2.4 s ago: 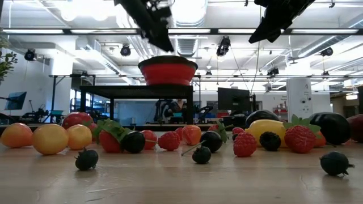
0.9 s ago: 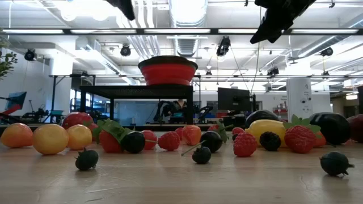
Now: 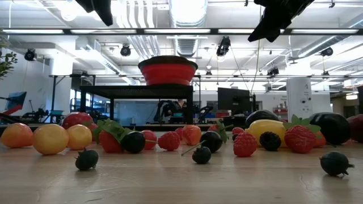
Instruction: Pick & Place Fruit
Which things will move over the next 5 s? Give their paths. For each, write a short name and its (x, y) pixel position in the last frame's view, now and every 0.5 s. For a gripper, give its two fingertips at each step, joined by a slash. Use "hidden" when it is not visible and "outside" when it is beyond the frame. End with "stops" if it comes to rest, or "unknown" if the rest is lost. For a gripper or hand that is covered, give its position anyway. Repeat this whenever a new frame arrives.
orange-red cherry: (17, 135) (17, 135) (17, 135) (17, 135) (17, 135) (18, 135) (19, 136) (29, 129) (85, 93) (142, 52) (175, 25)
robot's left gripper: (109, 17)/(90, 1) (82, 60)/(54, 42) (54, 99)/(24, 90) (43, 117)/(11, 110) (34, 137)/(0, 136) (33, 142)/(1, 142) (29, 141)/(5, 140) (21, 141)/(1, 139) (44, 113)/(25, 107) (159, 37)/(160, 34) (168, 16)/(174, 16)

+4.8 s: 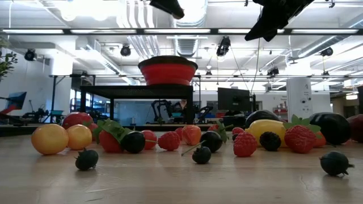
orange-red cherry: (179, 13) (168, 42) hidden hidden hidden hidden hidden hidden hidden hidden hidden
robot's left gripper: (175, 6)/(179, 6) (165, 39)/(170, 38) (162, 50)/(167, 49) (161, 46)/(170, 44) (164, 27)/(171, 20) (166, 18)/(171, 6) (156, 19)/(157, 1) (135, 19)/outside (94, 72)/(92, 62) (58, 101)/(63, 102) (57, 115)/(62, 121)
robot's right gripper: (245, 40)/(245, 40) (245, 40)/(245, 40) (245, 40)/(245, 40) (258, 22)/(258, 22) outside outside (342, 6)/(342, 6) stops

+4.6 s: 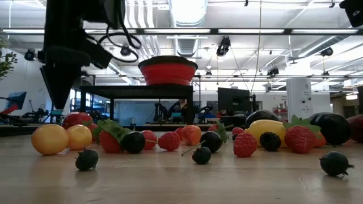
small red berry with leaves: hidden hidden hidden hidden (56, 121) (176, 41) (181, 31) hidden hidden hidden hidden
robot's left gripper: (57, 105)/(63, 107) (58, 117)/(63, 123) (62, 120)/(65, 125) (61, 122)/(63, 123) (67, 102)/(68, 102) (172, 8)/(173, 8) (171, 17)/(171, 17) (163, 47)/(164, 47) (162, 53)/(168, 51) (162, 36)/(167, 32) (157, 34)/(159, 28)

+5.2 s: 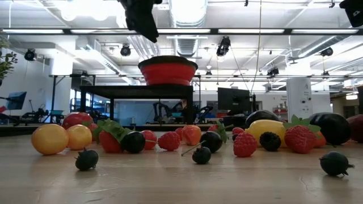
red strawberry: (91, 131) (91, 131) (91, 131) (91, 131) (91, 131) (91, 131) (91, 131) (122, 98) (154, 61) (187, 25) (182, 36)
robot's left gripper: (152, 34)/(154, 29) (133, 39)/(131, 33) (103, 71)/(98, 66) (89, 100)/(82, 98) (85, 107)/(78, 105) (89, 119)/(82, 118) (83, 132)/(79, 132) (82, 127)/(82, 127) (135, 74)/(135, 74) (175, 22)/(176, 22) (168, 33)/(169, 33)

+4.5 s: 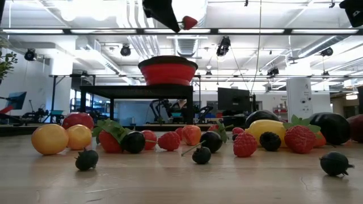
red strawberry: (189, 23) (182, 37) (175, 51) hidden hidden hidden hidden hidden hidden hidden hidden
robot's left gripper: (175, 21)/(176, 21) (168, 34)/(168, 34) (163, 49)/(163, 49) (165, 63)/(165, 63) (162, 66)/(163, 66) (157, 52)/(161, 52) (157, 24)/(158, 19) (140, 11)/(131, 1) (83, 29)/(65, 13) (23, 61)/outside (10, 100)/outside

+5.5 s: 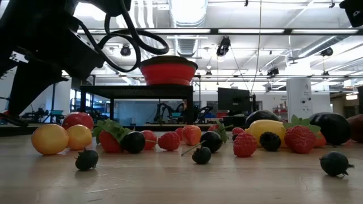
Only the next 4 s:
yellow-orange cherry: hidden hidden hidden hidden hidden (13, 120) (172, 52) hidden hidden
robot's left gripper: (3, 114)/outside outside outside outside outside (19, 125)/outside (179, 40)/(180, 44) (187, 21)/(191, 24) (169, 53)/(173, 54)

